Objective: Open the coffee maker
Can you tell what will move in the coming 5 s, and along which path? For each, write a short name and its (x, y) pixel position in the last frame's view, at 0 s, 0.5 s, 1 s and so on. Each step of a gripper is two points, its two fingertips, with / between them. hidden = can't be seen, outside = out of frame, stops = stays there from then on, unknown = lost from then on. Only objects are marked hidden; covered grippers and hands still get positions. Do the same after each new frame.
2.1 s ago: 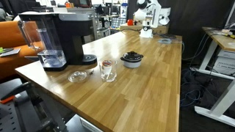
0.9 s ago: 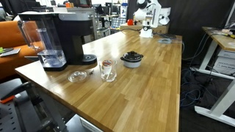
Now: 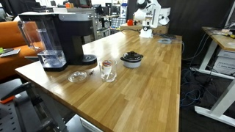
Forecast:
gripper: outside outside outside outside outside (107, 1)/outside outside outside (114, 14)/(107, 10) (114, 15)/(106, 8) (107, 14)/(97, 3)

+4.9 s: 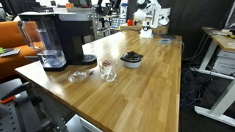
gripper: (109, 15)/(100, 5) (106, 14)/(97, 2) (106, 14)/(97, 2) (108, 18)/(100, 5) (107, 20)/(99, 6) (108, 22)/(101, 8) (110, 23)/(103, 9) (110, 23)/(103, 9) (108, 22)/(102, 9) (104, 20)/(102, 14) (103, 18)/(103, 18)

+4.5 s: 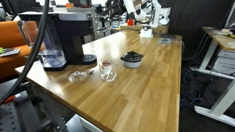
coffee maker lid with silver handle: (74, 16) (74, 16) (74, 16) (74, 16) (74, 16) (74, 16) (72, 14) (68, 11) (65, 8) stops
gripper: (104, 20)/(102, 14) (103, 18)/(103, 18) (101, 19)/(101, 19) (97, 20)/(97, 20) (94, 22)/(94, 22) (93, 19)/(93, 19) (92, 18)/(92, 17) (86, 2)/(86, 2) outside outside outside

